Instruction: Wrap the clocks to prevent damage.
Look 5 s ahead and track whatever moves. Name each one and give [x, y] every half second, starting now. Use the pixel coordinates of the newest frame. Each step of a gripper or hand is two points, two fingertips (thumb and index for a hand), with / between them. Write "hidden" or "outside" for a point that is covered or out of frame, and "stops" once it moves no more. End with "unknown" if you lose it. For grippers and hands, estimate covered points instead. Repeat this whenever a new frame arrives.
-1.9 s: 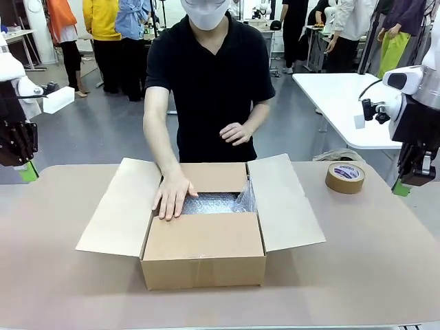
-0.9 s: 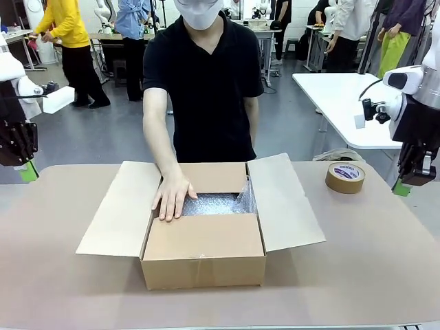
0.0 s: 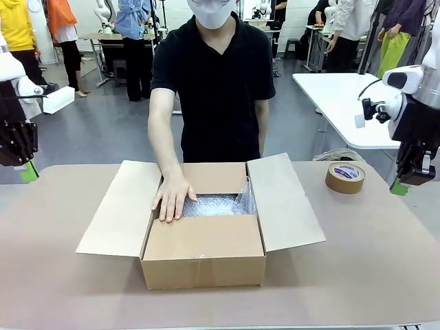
robot's right gripper: [397, 192]/[397, 192] [359, 177]/[359, 177] [342, 183]/[342, 183] [346, 185]/[347, 185] [333, 209]/[333, 210] [313, 207]/[313, 207] [295, 202]/[295, 202] [273, 194]/[273, 194] [245, 201]/[245, 201] stops

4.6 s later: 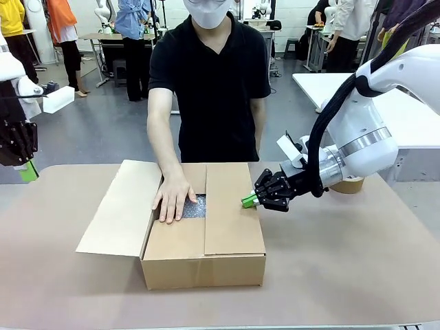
robot's left gripper: [34, 179]/[34, 179] [34, 179]/[34, 179] [34, 179]/[34, 179] [43, 172]/[43, 172] [54, 171]/[54, 171] [54, 177]/[54, 177] [62, 182]/[62, 182] [87, 210]/[87, 210] [113, 203]/[113, 203] [131, 197]/[131, 197] [150, 192]/[150, 192]

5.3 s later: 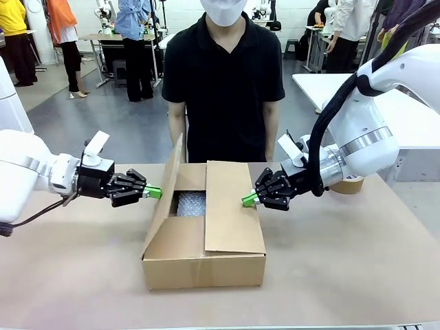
roll of brown packing tape: [345, 178] [345, 178] [345, 178] [345, 178] [283, 139] [226, 130] [210, 134] [207, 143] [203, 165] [203, 181] [201, 193]
hand on the left: outside outside outside [197, 165]/[193, 175] [241, 134]/[247, 146] [217, 120]/[214, 141] [208, 109]/[206, 122] [203, 117]/[204, 126] [198, 157]/[199, 164] [199, 219]/[200, 229] [202, 261]/[203, 268]
hand on the right: outside outside [307, 154]/[316, 164] [335, 164]/[351, 169] [279, 124]/[284, 141] [242, 120]/[250, 145] [216, 120]/[216, 128] [212, 120]/[208, 134] [202, 140]/[203, 158] [203, 170]/[189, 171] [204, 194]/[184, 182]
robot's left gripper: [161, 194]/[161, 194] [165, 204]/[165, 204] stops

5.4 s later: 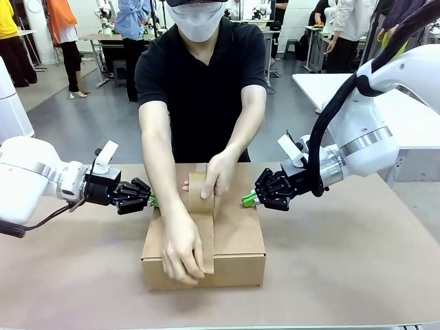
roll of brown packing tape: [201, 194] [201, 194] [201, 192] [201, 174] [202, 158] [202, 151] [204, 145] [205, 145] [205, 152] [206, 160] [207, 163]
hand on the left: [203, 270]/[203, 276] [214, 256]/[212, 267] [216, 254]/[211, 269] [215, 253]/[211, 269] [214, 253]/[211, 269] [214, 253]/[211, 269] [216, 250]/[211, 269] [218, 246]/[212, 269] [218, 246]/[211, 269] [223, 239]/[214, 266] [221, 191]/[221, 210]
hand on the right: [204, 197]/[185, 183] [205, 197]/[186, 183] [197, 168]/[199, 181] [198, 154]/[193, 164] [200, 141]/[189, 149] [201, 133]/[190, 143] [203, 130]/[192, 137] [205, 135]/[193, 136] [205, 147]/[193, 143] [207, 157]/[195, 152] [209, 159]/[198, 157]

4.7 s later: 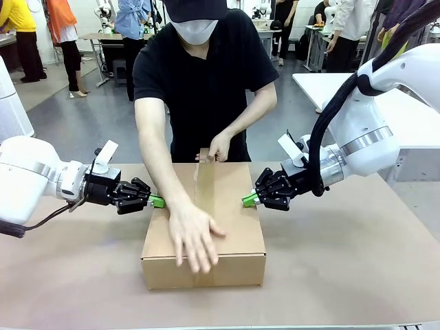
brown cardboard box: [203, 223] [203, 223] [203, 223] [203, 223] [203, 223] [203, 223] [203, 223] [203, 223] [203, 223] [241, 185] [279, 146]
roll of brown packing tape: [207, 163] [208, 164] [288, 171] [352, 177] stops
hand on the left: [225, 234]/[217, 263] [218, 162]/[223, 174] [210, 162]/[214, 170] [200, 162]/[202, 168] [184, 164]/[181, 173] [174, 164]/[171, 174] [171, 164]/[168, 173] [161, 145]/[162, 154] [170, 162]/[160, 185] [199, 138]/[195, 157] [229, 114]/[231, 130]
hand on the right: [208, 160]/[196, 156] [210, 157]/[200, 158] [281, 162]/[285, 163] [325, 165]/[338, 168] [273, 163]/[279, 171] [262, 164]/[266, 172] [257, 163]/[262, 171] [256, 146]/[261, 162] [243, 161]/[254, 186] [258, 134]/[269, 152] [272, 108]/[283, 117]
robot's left gripper: [165, 203]/[165, 203] [165, 203]/[165, 203] [165, 203]/[165, 203] [165, 203]/[165, 203] [165, 203]/[165, 203] [159, 198]/[159, 198] [107, 166]/[107, 166] [46, 145]/[46, 145] [30, 143]/[30, 142] stops
robot's right gripper: [243, 203]/[243, 204] [243, 203]/[243, 204] [243, 203]/[243, 204] [243, 203]/[243, 204] [243, 203]/[243, 204] [249, 196]/[249, 196] [294, 151]/[294, 151] [342, 134]/[342, 135] [351, 136]/[351, 137] stops

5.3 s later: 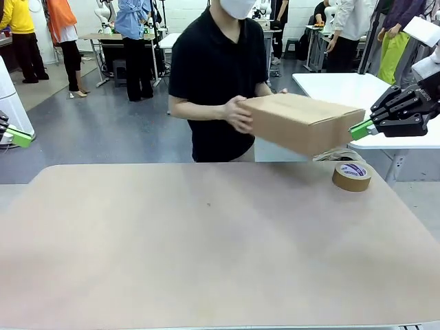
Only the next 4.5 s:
brown cardboard box: [301, 123] [333, 105] [354, 99] [370, 102] [385, 105] stops
hand on the left: [246, 99]/[252, 113] [290, 93]/[304, 104] [320, 92]/[337, 103] [340, 96]/[358, 106] [360, 100]/[378, 110] stops
hand on the right: [281, 92]/[292, 97] [296, 82]/[305, 88] [312, 80]/[320, 86] [328, 84]/[335, 90] [345, 87]/[351, 94] stops
robot's left gripper: [31, 142]/[31, 142] [13, 141]/[23, 121] [6, 134]/[20, 113] [5, 134]/[20, 116] outside/[13, 113] outside/[10, 126] stops
robot's right gripper: [352, 135]/[352, 135] [354, 128]/[359, 139] [356, 129]/[364, 145] [364, 119]/[380, 142] [371, 123]/[385, 147] [373, 131]/[384, 153] stops

